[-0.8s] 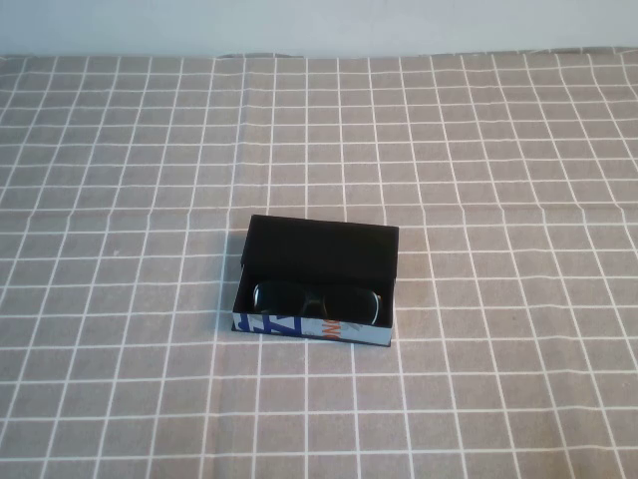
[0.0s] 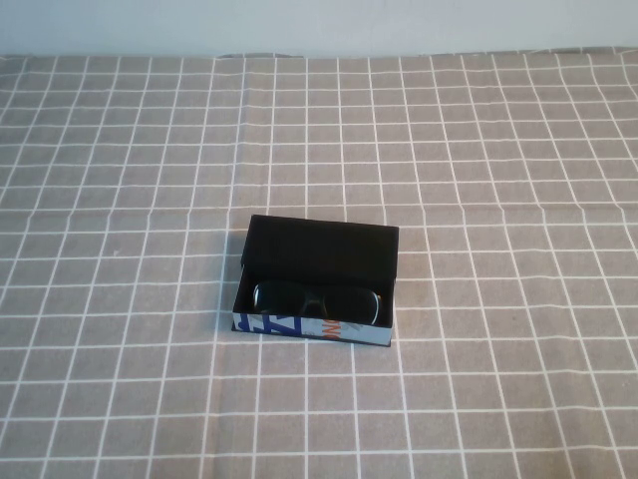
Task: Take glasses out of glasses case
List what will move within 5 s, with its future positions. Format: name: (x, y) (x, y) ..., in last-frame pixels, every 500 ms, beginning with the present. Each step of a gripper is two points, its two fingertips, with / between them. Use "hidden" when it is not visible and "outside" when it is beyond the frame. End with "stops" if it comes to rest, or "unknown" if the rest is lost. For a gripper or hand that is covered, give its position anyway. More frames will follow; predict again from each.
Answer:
black-framed glasses: (316, 303) (316, 303) (316, 303) (317, 306) (319, 311) (319, 314) (319, 314) (319, 314) (321, 308) (398, 323) (476, 337)
robot's right gripper: outside outside outside (556, 306)/(556, 306) (343, 295)/(345, 292) (315, 312)/(317, 284) (312, 306)/(315, 278) (319, 307)/(321, 280) (322, 312)/(323, 293) (374, 229)/(378, 225) (467, 327)/(473, 327)

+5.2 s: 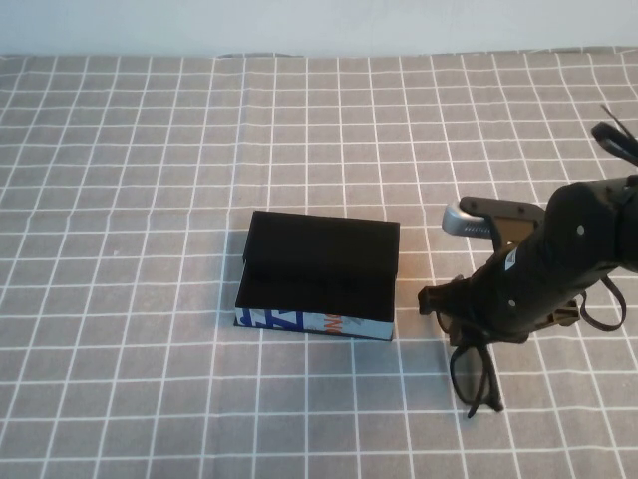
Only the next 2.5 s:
robot's right gripper: (458, 336)/(468, 336) (484, 328)/(504, 328) outside outside outside outside

